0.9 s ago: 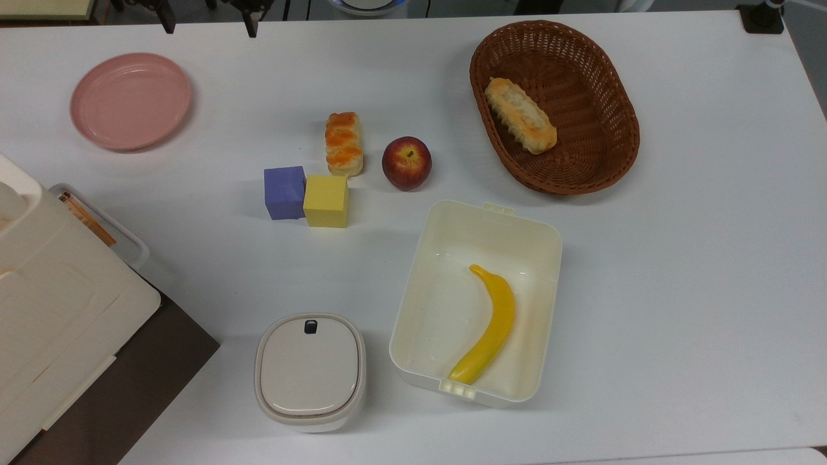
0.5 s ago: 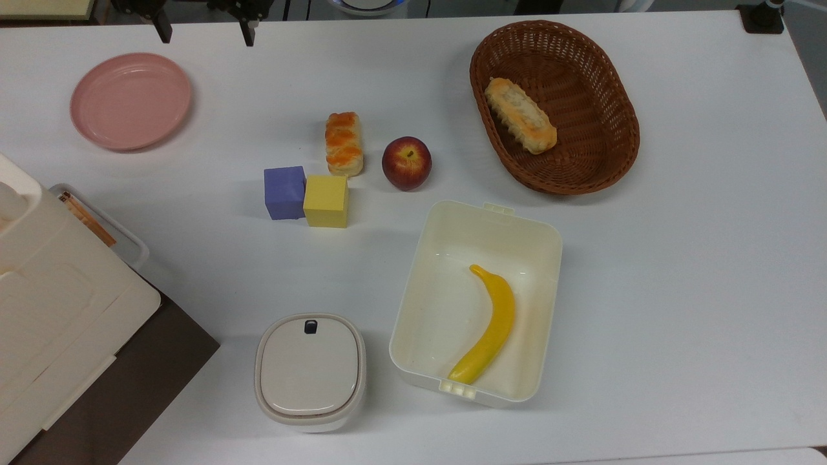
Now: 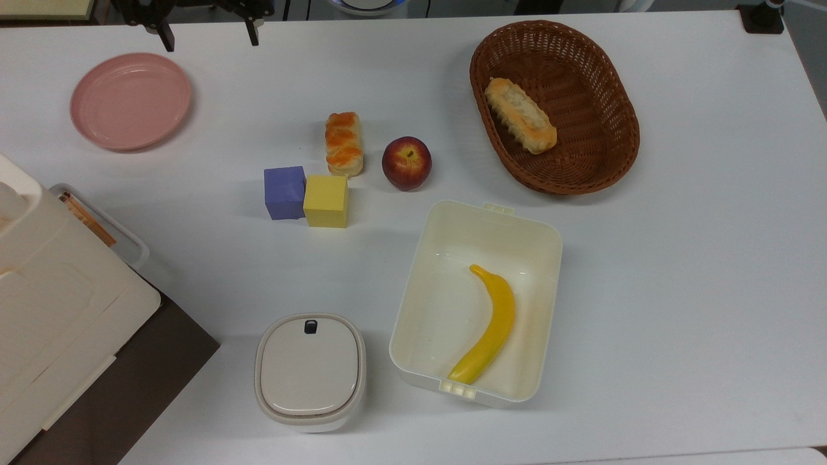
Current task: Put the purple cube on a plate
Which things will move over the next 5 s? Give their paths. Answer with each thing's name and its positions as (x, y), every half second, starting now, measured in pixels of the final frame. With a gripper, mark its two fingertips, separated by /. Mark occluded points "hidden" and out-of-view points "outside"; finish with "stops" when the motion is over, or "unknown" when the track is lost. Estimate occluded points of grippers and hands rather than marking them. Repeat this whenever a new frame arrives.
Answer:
robot gripper: (171, 50)/(255, 45) (171, 46)/(255, 40) (174, 48)/(257, 41) (192, 69)/(274, 62) (218, 139)/(293, 130) (237, 169)/(302, 155) (246, 177)/(304, 156) (251, 188)/(305, 169) (256, 196)/(307, 179) (259, 199)/(304, 185) (253, 198)/(292, 188)

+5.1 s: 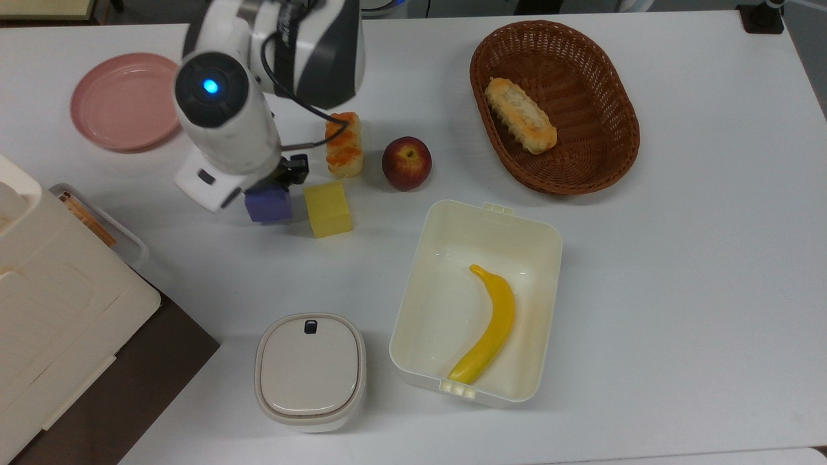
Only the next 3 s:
purple cube: (267, 196) (197, 140) (140, 111) (124, 96) stops
robot gripper: (249, 198)/(288, 187) (177, 141)/(218, 133) (120, 114)/(161, 106) (101, 98)/(145, 90) (83, 92)/(148, 80) (138, 84)/(213, 74) (201, 85)/(279, 77)

